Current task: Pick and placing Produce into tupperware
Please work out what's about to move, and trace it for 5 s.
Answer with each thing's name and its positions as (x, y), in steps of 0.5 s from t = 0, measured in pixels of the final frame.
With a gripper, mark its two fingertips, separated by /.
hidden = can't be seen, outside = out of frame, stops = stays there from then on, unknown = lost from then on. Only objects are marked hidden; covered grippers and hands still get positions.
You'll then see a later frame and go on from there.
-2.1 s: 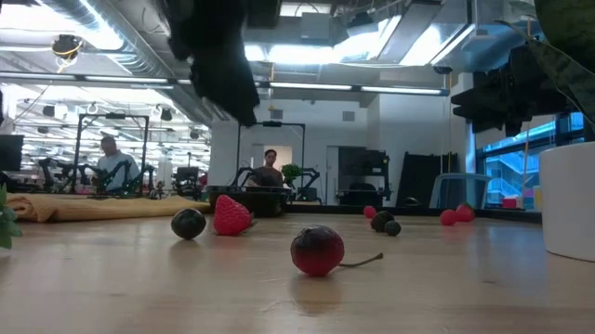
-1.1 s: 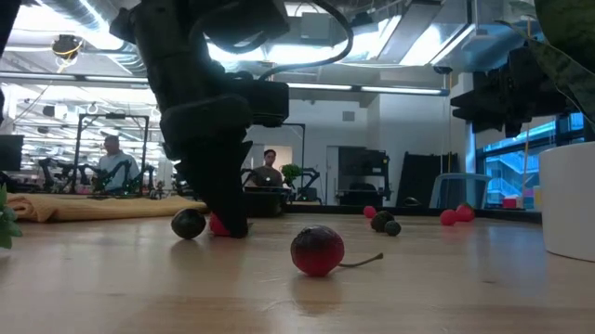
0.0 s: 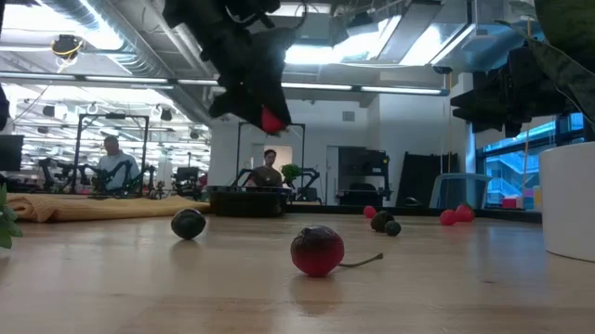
red strawberry: (273, 118) (255, 130) (244, 140) (243, 180) (242, 185) (242, 189) hidden hidden hidden hidden hidden
robot's left gripper: (275, 132)/(286, 123) (254, 140)/(266, 135) (244, 151)/(254, 148) (243, 186)/(253, 185) (243, 194)/(252, 193) (243, 194)/(253, 193) (243, 195)/(257, 193) (263, 126)/(276, 118) (225, 47)/(236, 36) (200, 70)/(209, 55) (200, 74)/(209, 57)
robot's right gripper: (450, 104)/(451, 113) (450, 104)/(451, 113) (450, 105)/(455, 115) (450, 105)/(455, 116) (450, 105)/(455, 116) (450, 105)/(455, 116) (450, 105)/(455, 116) (450, 100)/(455, 113) (452, 74)/(456, 95) (419, 67)/(434, 90) (366, 120)/(389, 130)

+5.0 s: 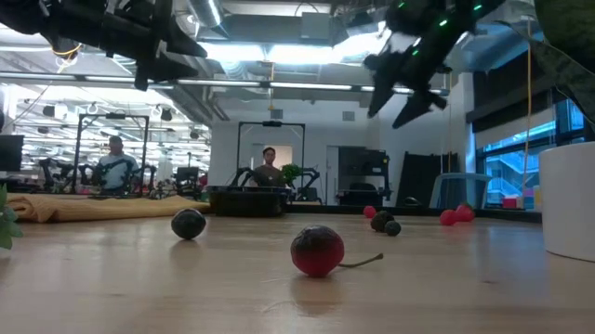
robot's right gripper: (366, 120)/(389, 130) (359, 186)/(383, 192) (352, 207)/(374, 211) (359, 216)/(376, 217) (364, 217)/(372, 217) (345, 201)/(352, 202) (295, 127)/(301, 130) (270, 146)/(276, 149) (268, 175)/(274, 177) (270, 180)/(276, 181) (271, 180)/(277, 182)

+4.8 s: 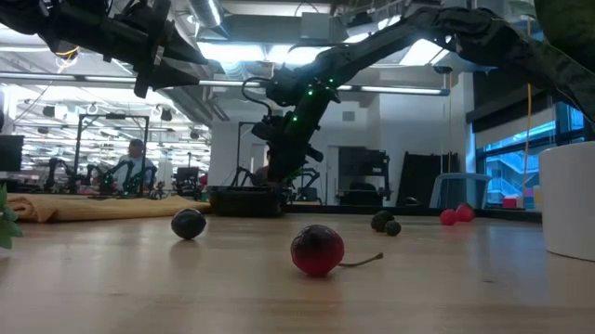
robot's left gripper: (200, 82)/(208, 65) (200, 82)/(208, 65) (200, 82)/(208, 65) (200, 82)/(208, 65) (200, 82)/(208, 65) (200, 82)/(208, 65) (196, 93)/(205, 76) stops
robot's right gripper: (270, 180)/(276, 181) (271, 191)/(278, 192) (272, 193)/(279, 194) (272, 193)/(278, 194) (270, 193)/(280, 194) (303, 144)/(310, 148) (374, 97)/(376, 103) (429, 116)/(430, 121) (449, 183)/(452, 180) (448, 202)/(456, 196) (455, 221)/(462, 213)

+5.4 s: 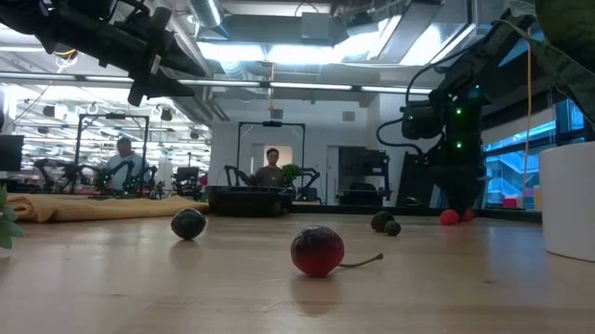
red strawberry: (464, 212) (462, 213) (443, 198) (369, 122) (314, 93) (288, 136) (267, 170) hidden hidden hidden hidden
robot's right gripper: (460, 227)/(466, 221) (462, 225)/(466, 222) (437, 208)/(442, 205) (355, 130)/(361, 132) (292, 71)/(299, 76) (261, 121)/(268, 124) (264, 179)/(271, 181) (271, 193)/(278, 195) (268, 192)/(276, 194) stops

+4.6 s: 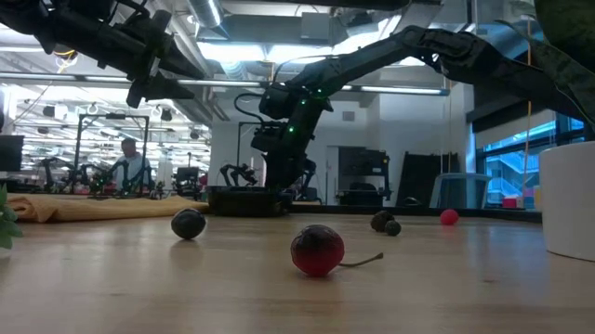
robot's right gripper: (267, 192)/(275, 194) (270, 184)/(280, 186) (311, 133)/(318, 138) (333, 100)/(339, 105) (337, 99)/(344, 104) (407, 154)/(417, 157) (423, 174)/(434, 175) (415, 173)/(427, 176) (416, 173)/(436, 178) (429, 198)/(448, 197) (438, 224)/(456, 222)

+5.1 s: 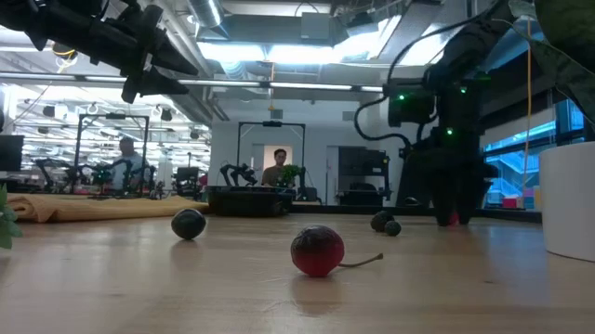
robot's right gripper: (445, 230)/(463, 227) (439, 230)/(455, 228) (441, 229)/(452, 228) (442, 229)/(450, 228) (367, 164)/(374, 167) (287, 59)/(293, 65) (254, 123)/(260, 126) (265, 180)/(272, 182) (275, 187)/(281, 189) (276, 195)/(283, 197) (276, 197)/(282, 198)

